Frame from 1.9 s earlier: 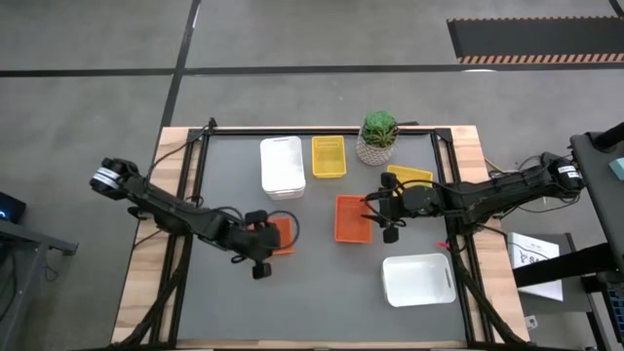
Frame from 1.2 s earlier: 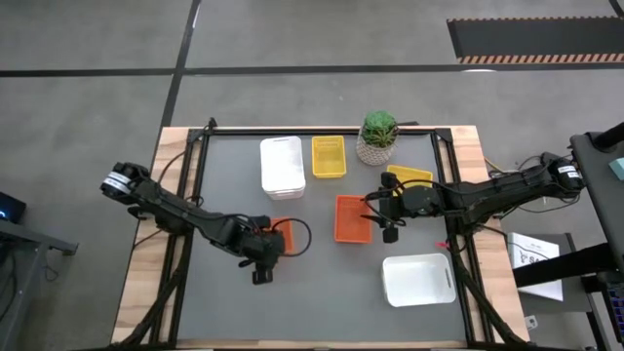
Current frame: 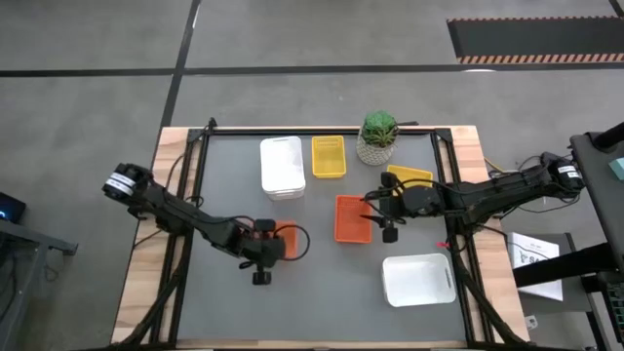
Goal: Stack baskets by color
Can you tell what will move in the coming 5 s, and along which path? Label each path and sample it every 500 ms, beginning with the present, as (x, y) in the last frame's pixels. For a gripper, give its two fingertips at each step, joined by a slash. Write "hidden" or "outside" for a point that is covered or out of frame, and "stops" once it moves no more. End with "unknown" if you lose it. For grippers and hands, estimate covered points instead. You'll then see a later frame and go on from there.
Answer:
orange basket: (279, 239) (286, 244) (290, 247) (290, 246) (290, 246) (293, 230) (296, 215) (305, 208) (323, 213) (336, 214) (346, 214)
robot's left gripper: (280, 257)/(280, 257) (285, 265)/(285, 265) (284, 267)/(284, 267) (284, 264)/(284, 264) (285, 264)/(285, 264) (289, 259)/(284, 268) (288, 229)/(285, 239) (274, 210)/(274, 220) (267, 203)/(268, 213) stops
robot's right gripper: (359, 214)/(359, 201) (344, 235)/(340, 222) (321, 247)/(312, 236) (309, 257)/(300, 249) (304, 255)/(303, 254) (307, 252)/(307, 252) (309, 236)/(309, 236) (312, 226)/(312, 226) (325, 237)/(325, 237) (339, 237)/(339, 237) (350, 235)/(350, 235)

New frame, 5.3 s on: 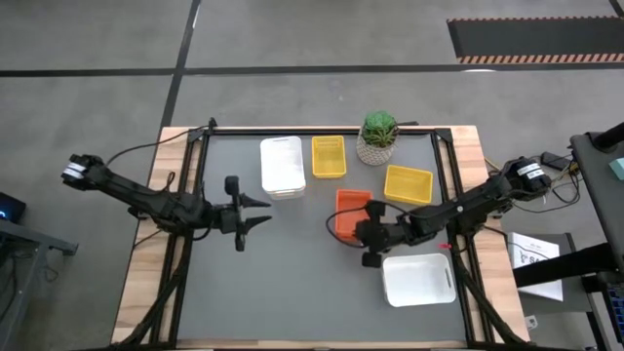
white basket: (418, 280) (418, 280) (418, 280) (418, 280) (418, 280) (418, 280) (418, 280) (416, 280) (410, 278) (406, 275) (406, 275)
robot's left gripper: (271, 206)/(272, 215) (288, 216)/(288, 226) (299, 217)/(300, 227) (300, 208)/(302, 218) (300, 208)/(302, 217) (299, 207)/(301, 216) (291, 202)/(294, 211) (287, 205)/(289, 215) (287, 208)/(289, 218) (273, 218)/(274, 228) (267, 216)/(268, 227)
robot's right gripper: (351, 235)/(351, 234) (353, 236)/(353, 225) (360, 249)/(359, 239) (379, 286)/(378, 284) (396, 280)/(396, 280) (381, 291)/(388, 284) (381, 294)/(391, 288) (373, 290)/(382, 285) (377, 293)/(377, 292) (387, 288)/(387, 288) (379, 287)/(380, 286)

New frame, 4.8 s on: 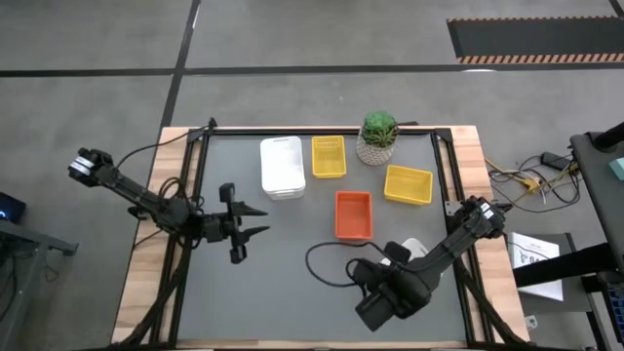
white basket: (406, 275) (406, 275) (406, 275) (407, 273) (406, 264) (379, 251) (352, 231) (325, 187) (292, 150) stops
robot's left gripper: (267, 215)/(269, 226) (267, 216)/(269, 227) (268, 218)/(269, 228) (268, 218)/(269, 229) (268, 218)/(269, 229) (266, 215)/(267, 226) (257, 207)/(259, 219) (235, 182)/(240, 193) stops
robot's right gripper: (374, 282)/(374, 282) (374, 295)/(380, 289) (375, 298)/(382, 290) (376, 298)/(376, 298) (399, 287)/(399, 287) (383, 286)/(383, 286) (364, 271)/(364, 271) (332, 219)/(332, 219) (297, 181)/(297, 181) (288, 170)/(288, 170) (287, 173)/(287, 173)

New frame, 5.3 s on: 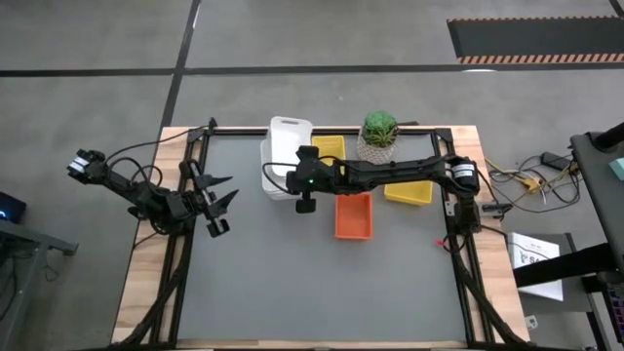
robot's left gripper: (232, 178)/(237, 189) (232, 178)/(237, 189) (239, 174)/(245, 184) (271, 190)/(272, 193) (291, 206)/(292, 209) (292, 183)/(292, 194) (292, 178)/(292, 188) (291, 179)/(291, 179) (294, 170)/(294, 170) (291, 175)/(291, 175) (292, 179)/(292, 179)
robot's right gripper: (289, 175)/(289, 175) (286, 176)/(287, 170) (301, 183)/(301, 176) (338, 228)/(338, 224) (354, 226)/(354, 222) (365, 221)/(364, 218) stops

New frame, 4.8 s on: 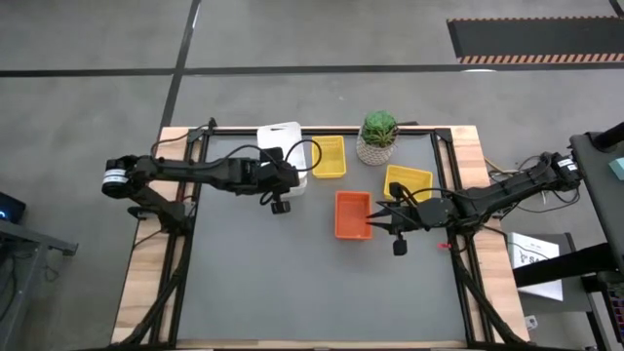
yellow basket: (329, 157) (329, 157) (329, 157) (329, 157) (329, 157) (329, 157) (329, 157) (329, 157) (330, 157) (334, 169) (378, 189)
robot's left gripper: (292, 180)/(292, 180) (289, 177)/(289, 181) (295, 184)/(295, 194) (309, 215)/(308, 223) (298, 190)/(299, 197) (279, 182)/(282, 190) (269, 177)/(272, 185) stops
robot's right gripper: (366, 222)/(366, 218) (366, 222)/(366, 218) (367, 222)/(367, 219) (366, 221)/(366, 217) (348, 215)/(348, 214) (332, 192)/(332, 192) (326, 181)/(326, 173) (322, 178)/(323, 170) (321, 173)/(321, 173) (326, 178)/(326, 178) (351, 209)/(351, 209)

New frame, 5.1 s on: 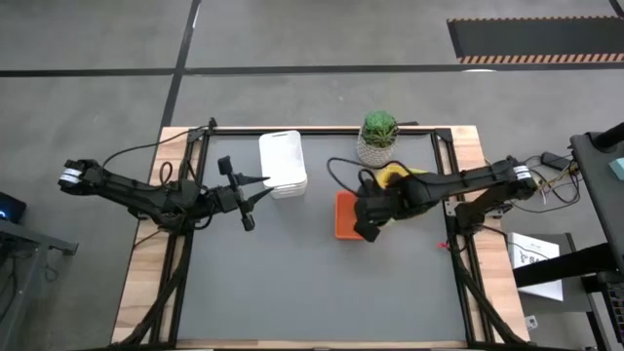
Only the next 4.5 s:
yellow basket: (389, 193) (409, 187) stops
robot's left gripper: (270, 178)/(273, 186) (271, 179)/(274, 187) (271, 179)/(273, 187) (270, 178)/(273, 186) (270, 178)/(273, 186) (270, 178)/(273, 186) (271, 180)/(274, 188) (259, 210)/(258, 218) (248, 207)/(248, 215) (237, 204)/(237, 213)
robot's right gripper: (365, 208)/(365, 208) (384, 187)/(384, 187) (393, 173)/(393, 173) (390, 170)/(392, 170) (384, 167)/(390, 167) (386, 169)/(386, 169) (383, 171)/(383, 171) (350, 221)/(350, 221) (386, 218)/(386, 218) (397, 218)/(397, 218)

